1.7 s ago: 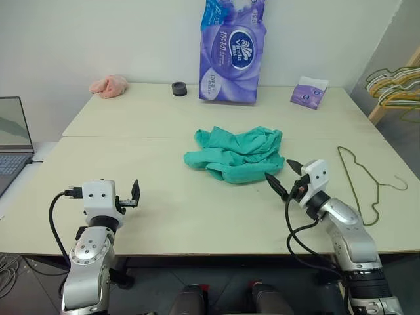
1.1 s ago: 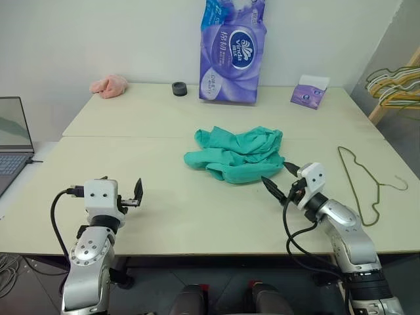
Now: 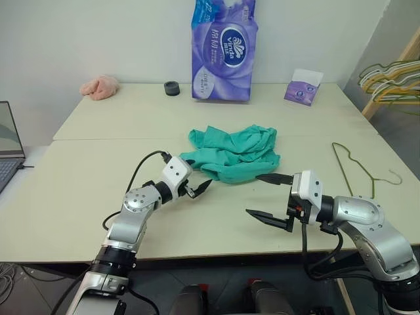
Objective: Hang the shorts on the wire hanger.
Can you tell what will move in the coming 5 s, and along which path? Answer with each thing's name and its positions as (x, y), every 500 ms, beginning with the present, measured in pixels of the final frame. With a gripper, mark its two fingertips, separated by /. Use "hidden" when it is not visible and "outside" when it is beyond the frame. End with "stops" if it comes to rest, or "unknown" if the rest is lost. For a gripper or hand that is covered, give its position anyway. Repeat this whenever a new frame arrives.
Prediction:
teal shorts: (232, 154) (229, 152) (225, 150) (220, 148) (209, 156) (206, 159) (208, 159) (210, 161) (212, 167) (207, 124) (202, 36)
olive green wire hanger: (362, 181) (357, 179) (353, 176) (350, 175) (347, 173) (348, 173) (350, 174) (351, 175) (351, 175) (349, 170) (342, 163)
left gripper: (196, 161)/(213, 179) (194, 156)/(206, 170) (192, 152)/(199, 161) (186, 148)/(188, 154) (172, 156)/(176, 169) (169, 160)/(175, 179) (173, 163)/(181, 186) (174, 170)/(182, 190) (172, 185)/(175, 191) outside outside
right gripper: (255, 177)/(245, 210) (252, 169)/(246, 199) (249, 161)/(247, 189) (244, 156)/(247, 175) (242, 158)/(243, 168) (244, 159)/(244, 164) (248, 158)/(247, 162) (252, 160)/(251, 164) (255, 169)/(254, 173) outside outside

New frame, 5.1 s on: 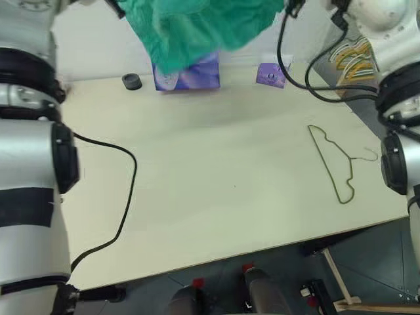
teal shorts: (197, 13) (202, 110) (206, 188) (209, 193) (211, 197) (205, 199) (199, 201) stops
olive green wire hanger: (339, 163) (349, 171) (356, 177) (356, 177) (357, 177) (349, 173) (339, 168) (338, 170) (307, 148) (259, 132) (233, 132)
left gripper: outside outside (159, 222)/(161, 224) (159, 215)/(160, 235) (168, 188)/(172, 216) (204, 160)/(209, 190) (231, 154)/(234, 187) (221, 148)/(227, 177) (193, 130)/(204, 153) (186, 136)/(197, 155) (196, 154)/(204, 173)
right gripper: outside outside (264, 207)/(266, 211) (260, 212)/(267, 235) (269, 187)/(270, 220) (320, 163)/(314, 182) (357, 166)/(354, 174) (352, 167)/(350, 171) (320, 139)/(319, 142) (271, 120)/(271, 123) (246, 119)/(246, 123)

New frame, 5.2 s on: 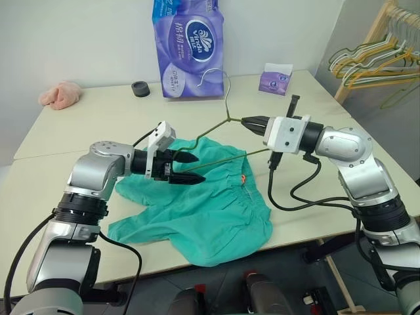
olive green wire hanger: (228, 133) (227, 135) (226, 139) (229, 148) (234, 153) (235, 157) (245, 154) (263, 164) (281, 174) (292, 184) (296, 183)
left gripper: (199, 159)/(206, 179) (201, 170)/(203, 173) (197, 172)/(199, 175) (192, 170)/(193, 174) (195, 171)/(196, 175) (195, 170)/(196, 174) (185, 144)/(194, 163) (182, 145)/(192, 166) (179, 146)/(190, 169) (177, 147)/(188, 170) (175, 148)/(186, 171)
right gripper: (241, 119)/(241, 123) (240, 121)/(240, 124) (252, 129)/(247, 148) (270, 144)/(261, 168) (256, 166)/(253, 175) (255, 175)/(253, 178) (264, 179)/(262, 181) (277, 191)/(276, 193) (291, 203)/(290, 205) (299, 213)/(298, 216) (302, 211)/(301, 214)

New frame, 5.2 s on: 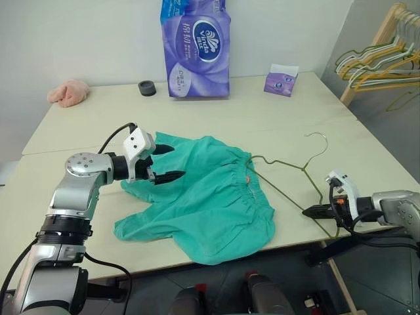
teal shorts: (201, 199) (201, 199) (199, 198) (197, 196) (188, 191) (182, 188) (180, 191) stops
olive green wire hanger: (297, 183) (300, 181) (281, 175) (253, 166) (235, 156) (220, 150) (214, 155) (213, 161) (215, 163) (215, 156) (214, 146)
left gripper: (175, 149)/(186, 172) (172, 148)/(184, 171) (168, 144)/(181, 167) (163, 135)/(178, 157) (164, 120)/(178, 144) (168, 113)/(178, 140) (170, 131)/(181, 157) (175, 156)/(183, 170) (181, 171)/(185, 174) (183, 169)/(186, 172) (184, 163)/(186, 166)
right gripper: (303, 211)/(302, 213) (304, 210)/(303, 212) (287, 205)/(286, 208) (262, 194)/(261, 197) (248, 183)/(247, 186) (237, 175)/(236, 178) (235, 174)/(234, 177) (236, 175)/(235, 178) (260, 166)/(257, 182) (274, 164)/(266, 188) (257, 178)/(243, 193)

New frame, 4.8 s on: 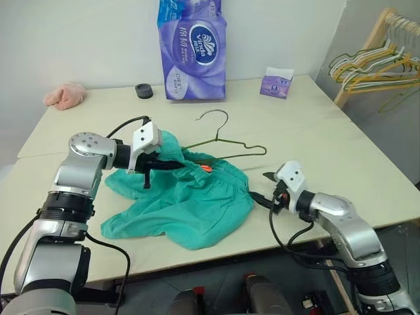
teal shorts: (177, 192) (175, 190) (183, 190) (192, 190) (192, 191) (192, 191) (192, 191) (185, 192) stops
olive green wire hanger: (214, 147) (215, 144) (212, 147) (208, 150) (203, 159) (207, 156) (205, 160) (195, 170) stops
left gripper: (183, 163)/(185, 166) (184, 162)/(186, 165) (180, 167)/(182, 170) (174, 173)/(176, 177) (168, 180)/(170, 183) (171, 179)/(173, 182) (168, 180)/(170, 183) (156, 183)/(158, 186) (158, 184)/(160, 187) (161, 184)/(163, 186) (161, 182)/(163, 185)
right gripper: (262, 174)/(249, 192) (248, 184)/(236, 196) (256, 181)/(248, 187) (265, 176)/(263, 179) (264, 178)/(262, 180) (265, 177)/(264, 180) (264, 177)/(263, 180) (268, 175)/(266, 180) (262, 171)/(257, 182) (251, 172)/(244, 187) (248, 177)/(247, 180)

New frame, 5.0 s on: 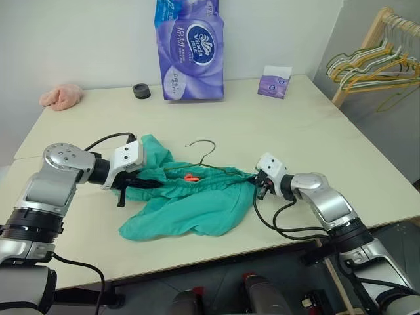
teal shorts: (186, 192) (188, 192) (191, 193) (193, 194) (194, 194) (196, 194) (199, 195) (209, 197) (238, 196) (305, 193) (360, 187)
olive green wire hanger: (198, 170) (197, 171) (203, 171) (206, 172) (207, 173) (210, 172) (212, 171) (224, 165) (270, 166) (318, 171) hidden
left gripper: (161, 182)/(163, 185) (160, 181)/(162, 184) (167, 182)/(169, 184) (170, 183)/(172, 185) (171, 185)/(173, 187) (174, 184)/(176, 187) (178, 184)/(180, 186) (175, 154)/(182, 172) (186, 138)/(194, 162) (239, 146)/(242, 176) (278, 138)/(282, 173)
right gripper: (248, 177)/(247, 180) (251, 171)/(249, 175) (250, 170)/(246, 184) (245, 172)/(241, 193) (243, 172)/(240, 197) (240, 173)/(238, 195) (238, 182)/(236, 188) (253, 187)/(251, 190) (287, 198)/(286, 202) (318, 207)/(316, 211) outside

